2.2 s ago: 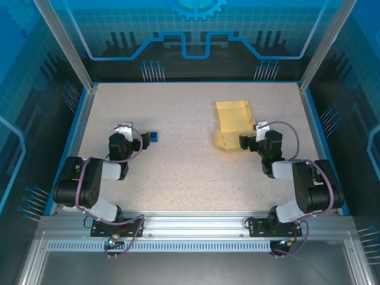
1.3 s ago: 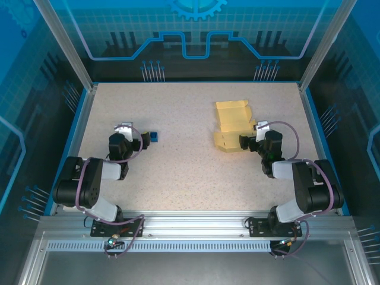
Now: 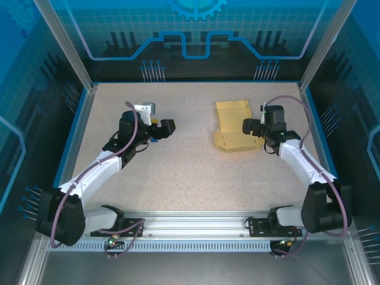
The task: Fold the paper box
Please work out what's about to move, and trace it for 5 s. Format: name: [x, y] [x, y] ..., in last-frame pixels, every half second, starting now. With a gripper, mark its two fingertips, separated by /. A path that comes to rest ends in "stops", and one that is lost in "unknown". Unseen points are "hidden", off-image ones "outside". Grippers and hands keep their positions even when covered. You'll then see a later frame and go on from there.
yellow paper box: [236, 127] [236, 127] [236, 127] [229, 125] [216, 122] [202, 129] [194, 138] [190, 143] stops
robot's left gripper: [158, 121]/[173, 122] [177, 134]/[192, 136] [177, 135]/[192, 137] [174, 132]/[190, 134] [170, 113]/[188, 120] [187, 105]/[198, 126] [197, 113]/[200, 138] [200, 121]/[201, 129] [197, 126]/[198, 127] [185, 121]/[186, 122] [185, 121]/[185, 122]
robot's right gripper: [248, 124]/[268, 126] [257, 141]/[271, 146] [254, 146]/[260, 149] [257, 141]/[258, 141] [239, 121]/[239, 121] [226, 113]/[226, 113] [218, 124]/[218, 124] [214, 128]/[214, 128] [212, 130]/[216, 123] [212, 129]/[217, 116] [213, 130]/[215, 124]

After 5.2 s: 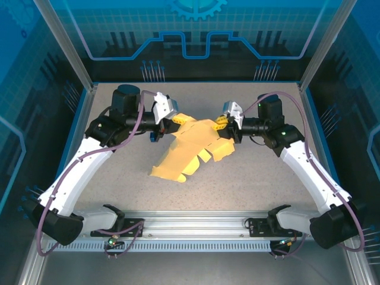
robot's left gripper: [185, 121]/[185, 122] [184, 123]/[186, 131] [185, 128]/[185, 128] [181, 124]/[181, 125] [181, 124]/[181, 124] [180, 121]/[183, 128] [183, 120]/[186, 124] [186, 123]/[186, 124] [184, 120]/[184, 121] stops
robot's right gripper: [213, 128]/[214, 125] [214, 130]/[214, 130] [215, 133]/[215, 130] [217, 128]/[218, 125] [218, 125]/[218, 125] [219, 127]/[219, 127] [221, 130]/[221, 130] [222, 129]/[222, 128] [220, 124]/[220, 123] [216, 122]/[216, 122] [215, 123]/[215, 123]

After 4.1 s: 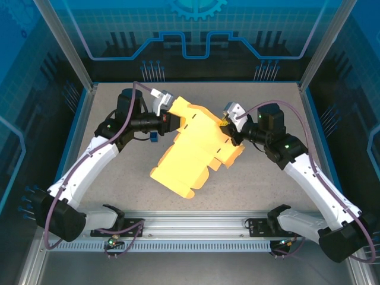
yellow paper box: [195, 147] [194, 148] [192, 148] [193, 149] [193, 149] [193, 149] [199, 156] [204, 157] [205, 156] [205, 157] [203, 158]
robot's left gripper: [184, 120]/[184, 120] [182, 119]/[183, 119] [183, 119]/[183, 119] [182, 121]/[183, 121] [183, 121]/[183, 121] [182, 121]/[183, 121] [172, 123]/[178, 123] [179, 143]/[188, 146] [202, 163]/[207, 165] [208, 163]/[210, 164] [210, 161]/[211, 162]
robot's right gripper: [219, 122]/[219, 122] [215, 122]/[216, 121] [214, 123]/[215, 123] [214, 125]/[215, 125] [215, 125]/[216, 125] [215, 125]/[215, 125] [216, 138]/[216, 138] [221, 140]/[221, 139] [224, 140]/[224, 139] [224, 140]/[224, 140] [219, 142]/[219, 142]

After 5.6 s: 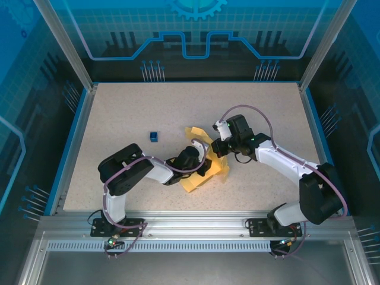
yellow paper box: [201, 159] [201, 159] [204, 159] [201, 167] [198, 171] [207, 158] [208, 157] [207, 159] [207, 160] [207, 156] [203, 153]
robot's left gripper: [209, 161]/[210, 162] [208, 160]/[210, 162] [203, 156]/[208, 159] [184, 150]/[190, 152] [167, 147]/[174, 147] [190, 161]/[194, 163] [205, 168]/[205, 168] [206, 167]/[206, 167] [205, 167]/[205, 167] [201, 156]/[205, 159] [174, 134]/[182, 138]
robot's right gripper: [213, 147]/[213, 146] [213, 146]/[213, 146] [222, 141]/[222, 141] [216, 146]/[216, 146] [212, 156]/[212, 155] [225, 139]/[225, 139] [223, 139]/[223, 139] [218, 146]/[218, 146] [213, 151]/[213, 151] [218, 141]/[219, 141] [217, 130]/[217, 130]

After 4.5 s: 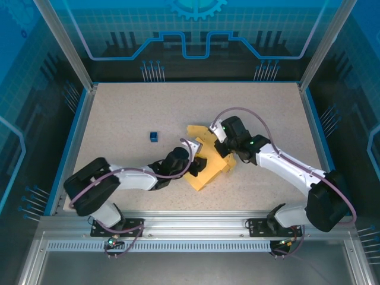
yellow paper box: [207, 156] [203, 153] [199, 151] [200, 152] [200, 154] [201, 152] [202, 149] [201, 150] [201, 150] [202, 150] [204, 155]
robot's left gripper: [201, 157]/[205, 159] [174, 134]/[182, 138] [185, 125]/[193, 130] [193, 121]/[197, 123] [201, 126]/[204, 130] [193, 126]/[198, 131] [179, 139]/[186, 144] [175, 137]/[184, 142] [186, 143]/[192, 148] [189, 146]/[195, 151] [174, 133]/[182, 138]
robot's right gripper: [218, 141]/[219, 141] [217, 130]/[217, 130] [216, 133]/[216, 133] [215, 134]/[216, 134] [214, 134]/[215, 134] [215, 134]/[215, 134] [218, 132]/[219, 131] [218, 132]/[218, 132] [217, 130]/[217, 130] [218, 131]/[218, 131] [217, 136]/[218, 136]

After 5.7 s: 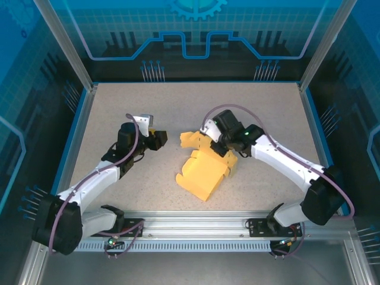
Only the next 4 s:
robot's left gripper: [155, 131]/[165, 132] [160, 131]/[170, 131] [167, 131]/[176, 132] [179, 136]/[187, 138] [187, 142]/[194, 145] [187, 145]/[194, 149] [188, 147]/[194, 151] [190, 148]/[196, 153] [192, 147]/[198, 152]

